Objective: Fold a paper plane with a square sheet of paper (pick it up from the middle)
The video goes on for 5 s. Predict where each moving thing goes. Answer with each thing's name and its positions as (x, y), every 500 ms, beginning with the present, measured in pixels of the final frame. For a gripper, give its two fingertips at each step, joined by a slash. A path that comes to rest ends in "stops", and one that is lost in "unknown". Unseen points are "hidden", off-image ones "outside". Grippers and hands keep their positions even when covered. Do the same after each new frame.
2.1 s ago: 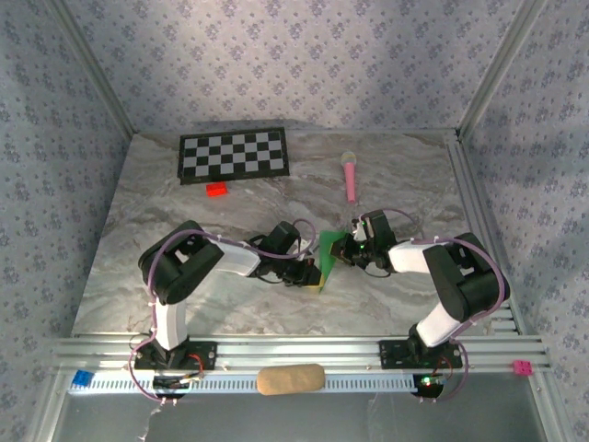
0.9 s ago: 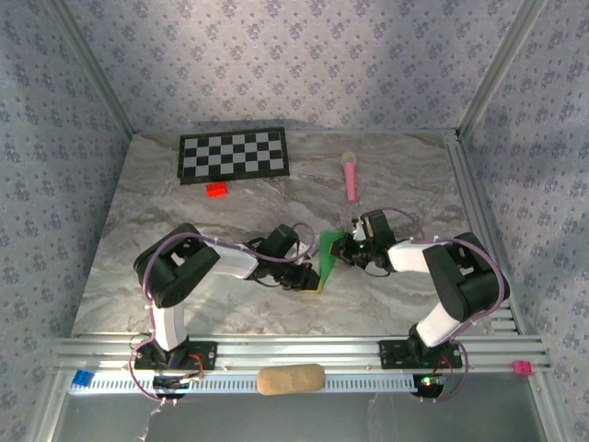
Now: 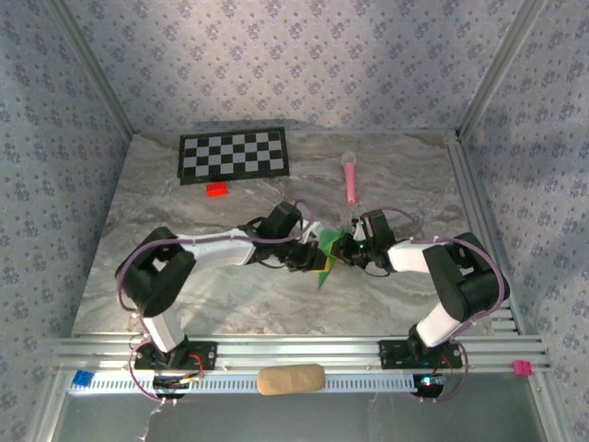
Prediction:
robot's left gripper: (328, 269)/(328, 269) (332, 274)/(333, 274) (329, 280)/(329, 280) (326, 284)/(327, 284) (318, 292)/(318, 292) (309, 303)/(310, 303) (324, 268)/(324, 268) (324, 268)/(325, 268) (321, 271)/(322, 271) (318, 276)/(319, 276) (318, 277)/(318, 277)

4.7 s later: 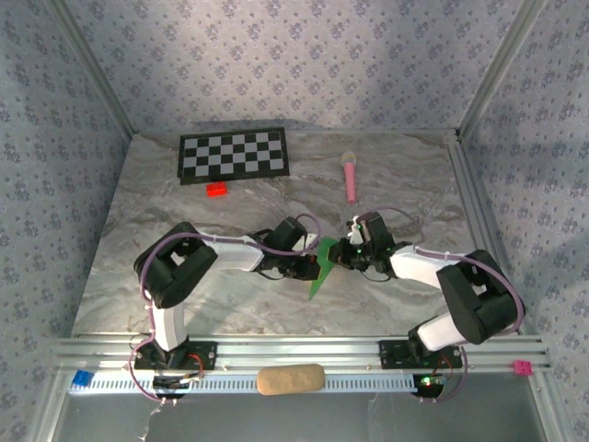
robot's left gripper: (318, 277)/(318, 277) (318, 277)/(318, 278) (319, 278)/(319, 278) (319, 278)/(319, 278) (319, 278)/(319, 278) (319, 278)/(320, 278) (320, 279)/(320, 279) (313, 280)/(313, 280) (326, 274)/(327, 274) (332, 276)/(332, 276) (330, 279)/(330, 279)
robot's right gripper: (328, 256)/(329, 257) (333, 254)/(335, 255) (347, 243)/(349, 245) (339, 238)/(341, 239) (340, 242)/(341, 243) (335, 232)/(337, 234) (331, 260)/(332, 261) stops

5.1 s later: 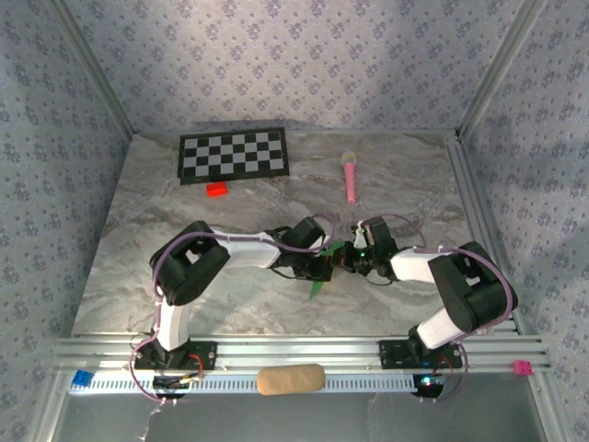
robot's left gripper: (329, 280)/(330, 280) (319, 287)/(320, 287) (309, 299)/(310, 299) (310, 283)/(311, 283) (321, 275)/(322, 275) (319, 278)/(319, 278) (319, 278)/(319, 278) (320, 281)/(321, 281) (320, 284)/(321, 284) (305, 275)/(310, 275) (300, 280)/(306, 279)
robot's right gripper: (332, 260)/(332, 260) (331, 260)/(332, 260) (331, 260)/(332, 260) (333, 258)/(334, 259) (334, 258)/(334, 259) (332, 258)/(333, 258) (327, 270)/(327, 270) (342, 257)/(343, 258) (350, 241)/(352, 242) (350, 253)/(358, 257) (343, 262)/(349, 265)

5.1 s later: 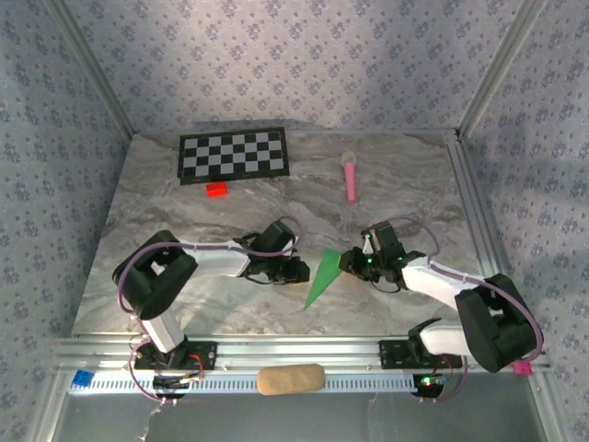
green paper: (328, 271) (327, 271) (327, 273) (327, 273) (327, 273) (328, 274) (329, 274) (329, 274) (329, 274) (324, 271) (309, 263)
robot's left gripper: (302, 280)/(308, 279) (308, 281)/(312, 281) (314, 284)/(318, 284) (315, 284)/(319, 283) (312, 284)/(317, 283) (315, 287)/(321, 286) (315, 290)/(321, 289) (317, 289)/(322, 288) (321, 287)/(325, 286) (325, 283)/(325, 283) (306, 269)/(307, 269)
robot's right gripper: (340, 265)/(346, 268) (337, 265)/(342, 267) (337, 265)/(342, 267) (336, 264)/(341, 267) (336, 264)/(341, 266) (336, 264)/(341, 267) (336, 264)/(341, 266) (336, 264)/(341, 267) (336, 264)/(341, 267) (335, 263)/(341, 266) (324, 256)/(336, 261)

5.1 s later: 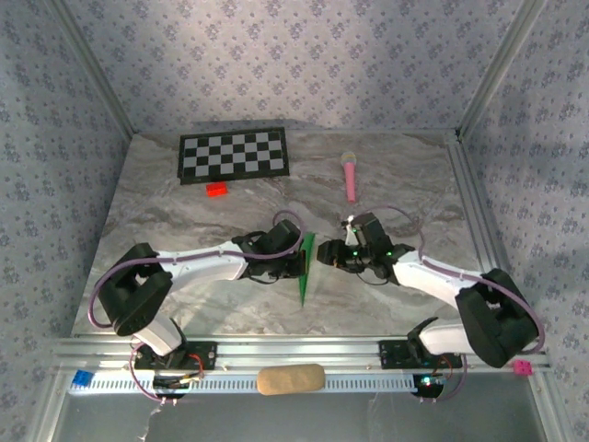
green paper: (306, 262) (299, 264) (301, 267) (301, 268) (301, 268) (301, 268) (302, 269) (300, 269) (282, 260) (276, 258) (275, 257)
robot's left gripper: (302, 269)/(303, 269) (295, 271)/(296, 271) (295, 272)/(296, 272) (295, 276)/(299, 276) (297, 275)/(303, 275) (297, 276)/(302, 275) (297, 279)/(302, 279) (299, 279)/(300, 279) (277, 268)/(277, 268) (272, 269)/(273, 269) (271, 270)/(274, 270)
robot's right gripper: (317, 256)/(329, 260) (301, 259)/(314, 263) (308, 263)/(310, 264) (309, 264)/(310, 264) (310, 263)/(311, 264) (311, 263)/(311, 263) (312, 264)/(312, 265) (311, 264)/(314, 265) (317, 252)/(326, 256) stops

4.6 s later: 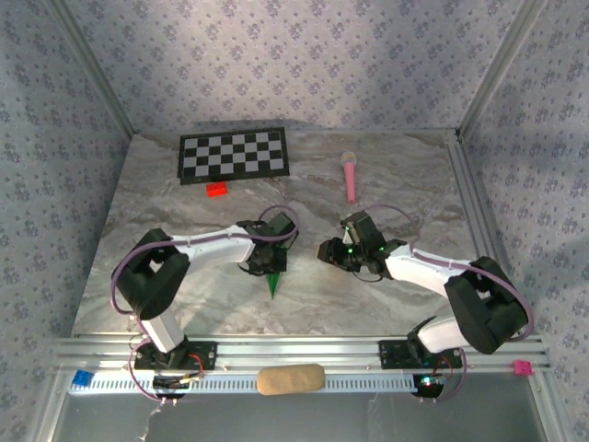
green paper: (275, 258) (275, 257) (280, 255) (286, 251) stops
robot's left gripper: (272, 269)/(274, 269) (271, 270)/(275, 270) (275, 267)/(283, 267) (278, 262)/(288, 262) (279, 261)/(290, 260) (277, 260)/(290, 260) (278, 254)/(293, 253) (242, 228)/(267, 225) (159, 233)/(192, 223) (157, 228)/(189, 221) (171, 212)/(203, 211)
robot's right gripper: (319, 255)/(329, 259) (320, 256)/(329, 260) (322, 256)/(332, 260) (327, 254)/(337, 258) (329, 254)/(338, 258) (330, 255)/(339, 259) (332, 253)/(342, 258) (372, 224)/(393, 230) (398, 219)/(432, 223) (390, 214)/(421, 214) (393, 213)/(425, 215)

